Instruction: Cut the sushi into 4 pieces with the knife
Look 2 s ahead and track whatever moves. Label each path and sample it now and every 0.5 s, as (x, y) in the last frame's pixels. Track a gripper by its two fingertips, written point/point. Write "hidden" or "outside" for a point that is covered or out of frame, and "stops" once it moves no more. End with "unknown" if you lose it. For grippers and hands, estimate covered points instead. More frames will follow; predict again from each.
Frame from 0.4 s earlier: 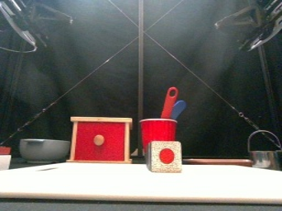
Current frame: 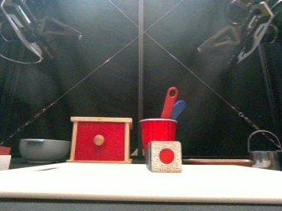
left gripper: (52, 59)/(81, 36) (60, 66)/(90, 47) (59, 66)/(90, 48) (58, 68)/(89, 50) (57, 70)/(87, 53)
right gripper: (199, 50)/(229, 64) (172, 54)/(192, 63) (169, 81)/(172, 83) (170, 98)/(165, 99) (170, 107)/(164, 103)

